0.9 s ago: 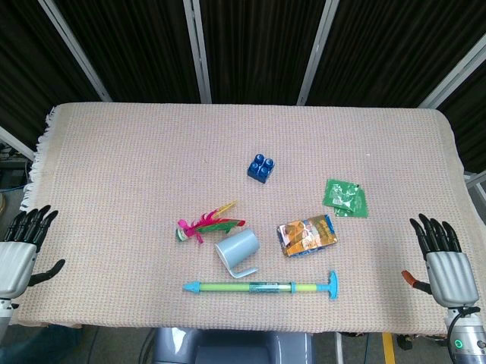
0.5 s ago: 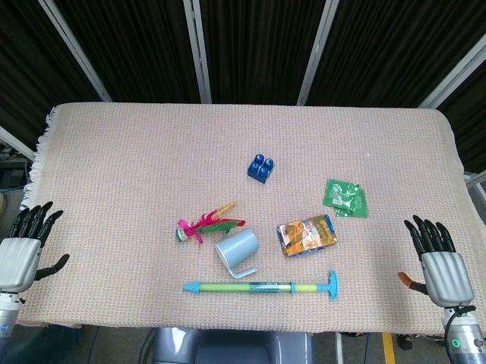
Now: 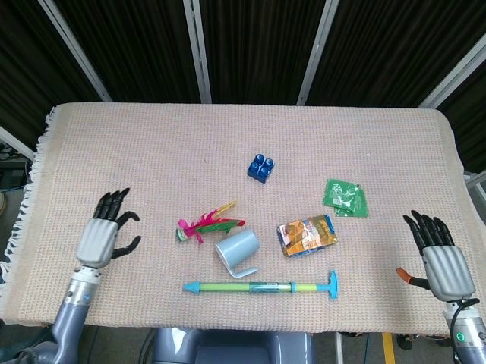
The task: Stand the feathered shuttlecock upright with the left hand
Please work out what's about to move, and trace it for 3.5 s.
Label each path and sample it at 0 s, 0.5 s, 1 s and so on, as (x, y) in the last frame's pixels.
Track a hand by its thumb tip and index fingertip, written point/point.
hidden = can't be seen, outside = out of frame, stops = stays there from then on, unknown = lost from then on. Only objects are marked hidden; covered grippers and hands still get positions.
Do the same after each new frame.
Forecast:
colorful feathered shuttlecock: (207, 224) (207, 224) (207, 224) (211, 227) (206, 230) (174, 241) (164, 236) (163, 234)
left robot hand: (140, 237)/(138, 220) (191, 238)/(193, 221) (211, 235)/(213, 218) (222, 237)/(226, 221) (213, 245)/(220, 229) (172, 259)/(180, 240) (165, 240)/(153, 202) (61, 263)/(41, 215)
right robot hand: (397, 269)/(404, 216) (402, 266)/(410, 212) (404, 266)/(414, 211) (407, 266)/(416, 211) (405, 268)/(413, 214) (400, 271)/(406, 217) (397, 272)/(402, 219) (399, 275)/(406, 221)

